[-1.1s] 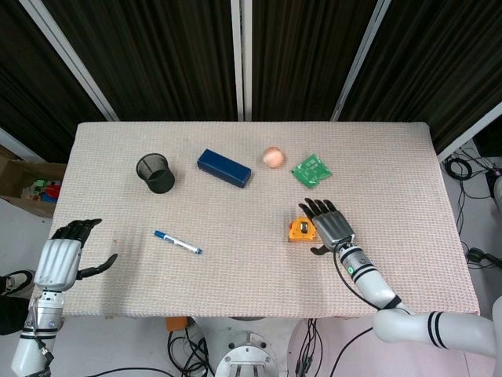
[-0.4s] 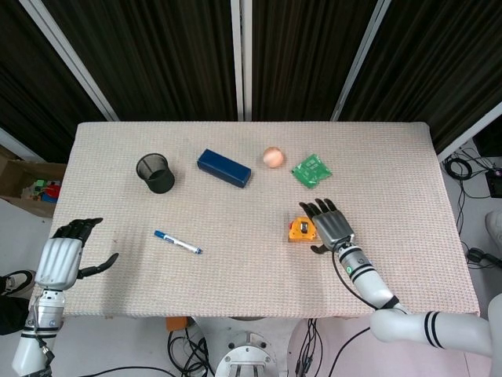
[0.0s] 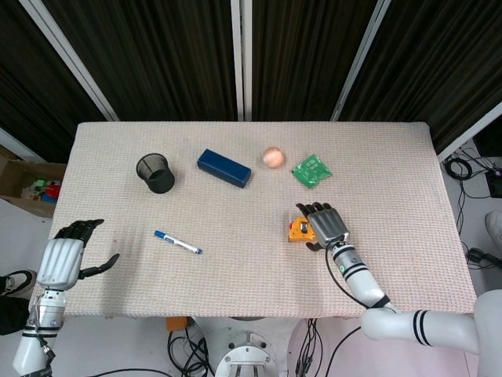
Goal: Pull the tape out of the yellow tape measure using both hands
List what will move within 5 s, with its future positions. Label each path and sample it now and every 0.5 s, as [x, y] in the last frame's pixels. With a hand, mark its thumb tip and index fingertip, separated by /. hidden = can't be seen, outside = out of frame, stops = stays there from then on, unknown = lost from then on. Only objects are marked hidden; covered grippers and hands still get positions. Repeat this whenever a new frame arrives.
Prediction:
yellow tape measure: [303, 229] [303, 230] [302, 231] [294, 223] [281, 213] [249, 204] [231, 203] [232, 202] [235, 201] stops
left robot hand: [118, 254]/[104, 221] [119, 255]/[104, 221] [116, 254]/[101, 220] [122, 253]/[108, 218] [130, 251]/[118, 214] [158, 234]/[148, 195] [198, 214]/[195, 177] [230, 212]/[222, 182] [235, 208]/[229, 186] [232, 202]/[230, 189] [229, 197]/[230, 190]
right robot hand: [307, 243]/[296, 205] [304, 243]/[296, 212] [302, 242]/[296, 217] [293, 235]/[290, 209] [278, 225]/[278, 198] [246, 216]/[252, 189] [228, 215]/[234, 188] [232, 215]/[236, 186] stops

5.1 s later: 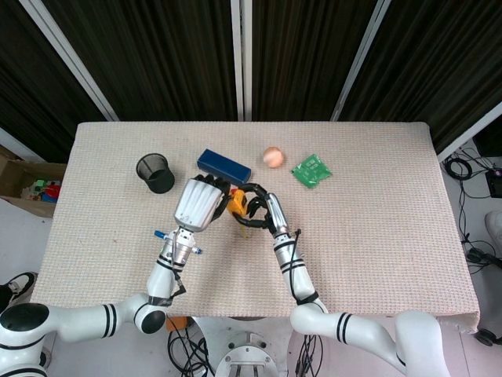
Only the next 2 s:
yellow tape measure: [237, 202] [237, 203] [241, 207] [247, 212] [251, 217]
left robot hand: [228, 196]/[230, 191] [224, 191]/[226, 187] [202, 175]/[203, 171] [170, 154]/[169, 149] [136, 132]/[133, 127]
right robot hand: [234, 214]/[239, 188] [235, 214]/[240, 188] [239, 218]/[244, 192] [245, 223]/[249, 198] [249, 228]/[253, 203]

